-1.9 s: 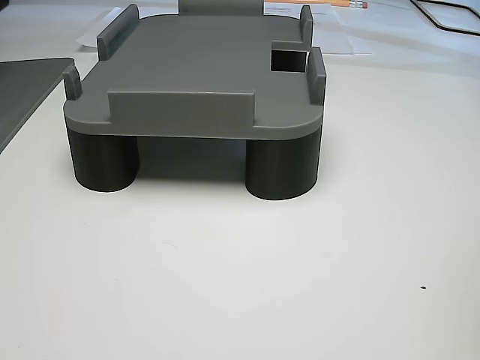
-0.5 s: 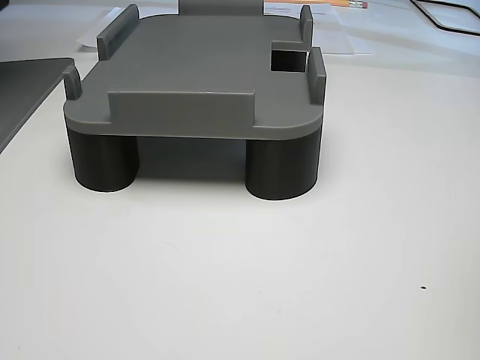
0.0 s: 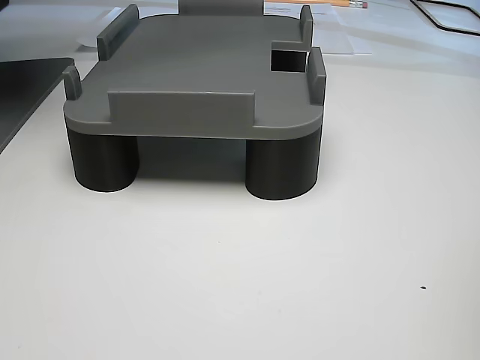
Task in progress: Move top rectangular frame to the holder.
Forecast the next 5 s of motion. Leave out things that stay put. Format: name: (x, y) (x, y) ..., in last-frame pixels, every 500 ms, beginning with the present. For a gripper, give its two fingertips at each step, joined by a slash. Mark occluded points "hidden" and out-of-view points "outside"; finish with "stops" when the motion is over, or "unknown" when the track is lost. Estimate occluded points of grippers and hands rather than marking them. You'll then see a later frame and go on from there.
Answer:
black rectangular frame with tan adhesive backing: hidden hidden (217, 0) (216, 1) (215, 6) (212, 14) (208, 21) (204, 29) (203, 33) (201, 36) (201, 41)
black robot gripper: outside outside (101, 26)/(120, 22) (99, 28)/(117, 24) (96, 36)/(113, 33) (93, 46)/(110, 43) (89, 53)/(107, 50) (85, 61)/(103, 57) (85, 63)/(103, 59) (84, 66)/(103, 62) (82, 62)/(109, 57)

